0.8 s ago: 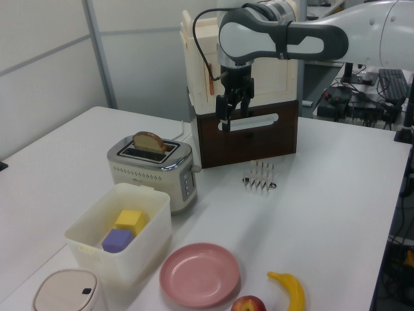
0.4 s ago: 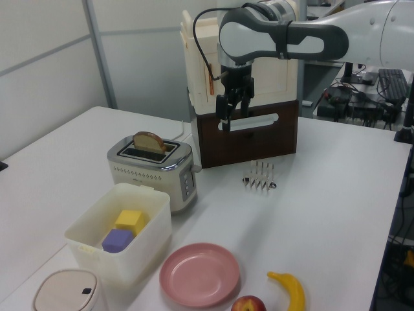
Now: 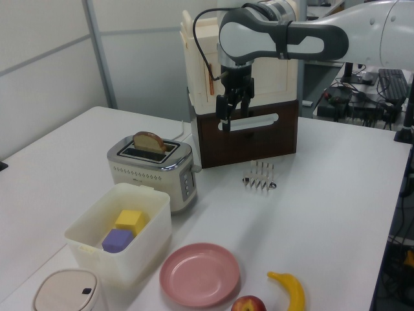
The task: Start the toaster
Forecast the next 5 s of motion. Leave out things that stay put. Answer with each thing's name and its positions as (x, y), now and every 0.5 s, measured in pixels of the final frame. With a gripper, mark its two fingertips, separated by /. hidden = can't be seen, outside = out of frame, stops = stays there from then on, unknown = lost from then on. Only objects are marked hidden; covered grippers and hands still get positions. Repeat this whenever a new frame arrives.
gripper: (244, 116)/(227, 130) (244, 116)/(227, 130) (244, 117)/(227, 130) (233, 118)/(216, 130) (214, 118)/(194, 128) (199, 124)/(181, 132) (201, 136)/(201, 136) (207, 150)/(207, 150) (206, 164)/(206, 164) (199, 163)/(198, 163) (198, 166)/(198, 166)

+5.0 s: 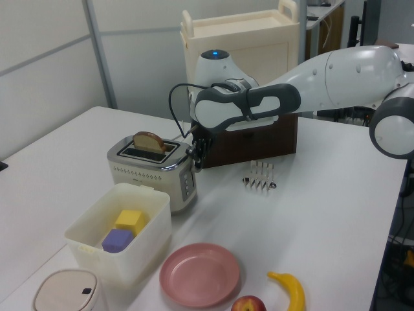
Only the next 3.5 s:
toaster lever: (196, 169) (197, 179) (197, 185) (197, 186) (196, 169) stops
bread slice: (149, 146) (151, 155) (153, 160) (153, 161) (150, 147) stops
gripper: (198, 166)/(198, 166) (198, 177)/(198, 177) (200, 184)/(199, 184) (199, 184)/(199, 184) (200, 163)/(199, 164) (216, 143)/(212, 147) (230, 126)/(214, 142) (236, 132)/(221, 147)

